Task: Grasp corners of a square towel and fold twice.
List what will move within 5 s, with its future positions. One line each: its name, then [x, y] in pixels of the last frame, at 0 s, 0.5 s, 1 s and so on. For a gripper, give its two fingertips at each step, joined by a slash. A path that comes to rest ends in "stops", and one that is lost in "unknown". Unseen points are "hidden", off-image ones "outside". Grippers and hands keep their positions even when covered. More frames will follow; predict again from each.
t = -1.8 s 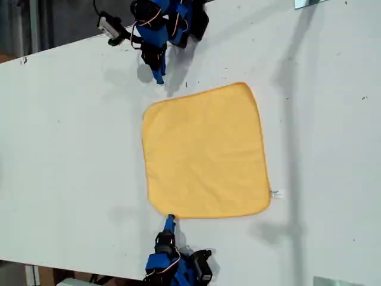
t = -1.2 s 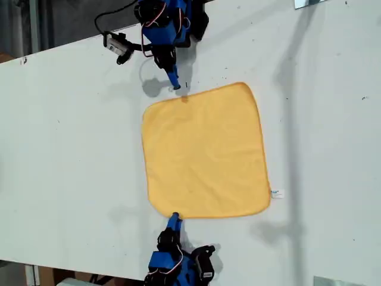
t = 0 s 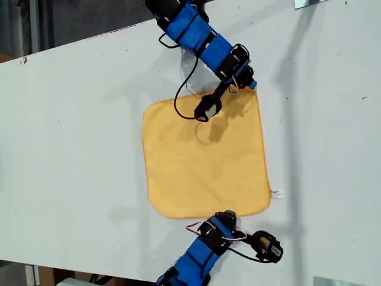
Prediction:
yellow square towel: [205, 154] [205, 154] [205, 154] [205, 154] [206, 155] [205, 154] [195, 155] [165, 157] [141, 160] [144, 161] [154, 161]
left gripper: [254, 86]/[245, 79] [258, 93]/[245, 82] [259, 96]/[246, 83] [260, 97]/[246, 84] [256, 97]/[248, 90] [250, 95]/[247, 92] [223, 99]/[221, 97] [146, 108]/[148, 105] [108, 112]/[110, 109] [116, 112]/[118, 109] [143, 111]/[145, 108]
right gripper: [230, 212]/[233, 218] [242, 204]/[243, 214] [249, 201]/[250, 213] [255, 204]/[254, 213] [257, 206]/[256, 211] [254, 206]/[254, 209] [222, 198]/[224, 201] [141, 214]/[143, 216] [112, 217]/[114, 220] [116, 216]/[118, 219] [144, 218]/[146, 221]

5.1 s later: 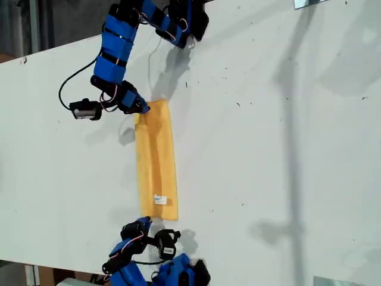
yellow square towel: [156, 161] [157, 161] [157, 162] [157, 162] [157, 162] [157, 161] [157, 161] [157, 159] [152, 132] [148, 113] [145, 113]
left gripper: [147, 111]/[149, 108] [158, 112]/[160, 109] [162, 112]/[164, 108] [165, 112]/[166, 108] [169, 123]/[163, 103] [166, 126]/[160, 102] [159, 124]/[153, 101] [153, 122]/[149, 100] [147, 93]/[144, 82] [144, 71]/[142, 64] [131, 83]/[129, 76]
right gripper: [148, 218]/[150, 221] [164, 212]/[166, 215] [164, 214]/[166, 217] [161, 215]/[163, 218] [161, 211]/[164, 223] [160, 218]/[164, 232] [158, 217]/[164, 230] [160, 219]/[166, 231] stops

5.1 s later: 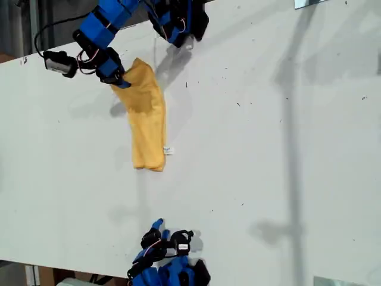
yellow square towel: [144, 113] [146, 133] [149, 144] [151, 146] [153, 150] [154, 152] [154, 152] [154, 152] [154, 152] [155, 148] [157, 132]
left gripper: [129, 85]/[127, 78] [131, 128]/[130, 123] [143, 159]/[142, 151] [156, 172]/[150, 156] [126, 140]/[124, 128] [136, 99]/[136, 89] [156, 83]/[156, 76] [156, 97]/[156, 89] [150, 121]/[148, 111] [151, 127]/[148, 117] [156, 110]/[152, 101]
right gripper: [161, 220]/[167, 231] [160, 221]/[166, 232] [156, 222]/[163, 232] stops

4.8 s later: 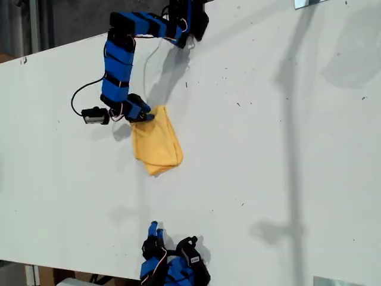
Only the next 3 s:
yellow square towel: [155, 140] [159, 121] stops
left gripper: [154, 117]/[150, 110] [159, 100]/[155, 88] [164, 92]/[160, 79] [168, 85]/[164, 71] [172, 80]/[168, 66] [173, 83]/[173, 72] [174, 85]/[176, 77]
right gripper: [154, 222]/[160, 230] [154, 222]/[160, 230] [159, 221]/[165, 228] [164, 219]/[169, 226] [169, 217]/[174, 223] [175, 216]/[178, 221] [180, 214]/[182, 219]

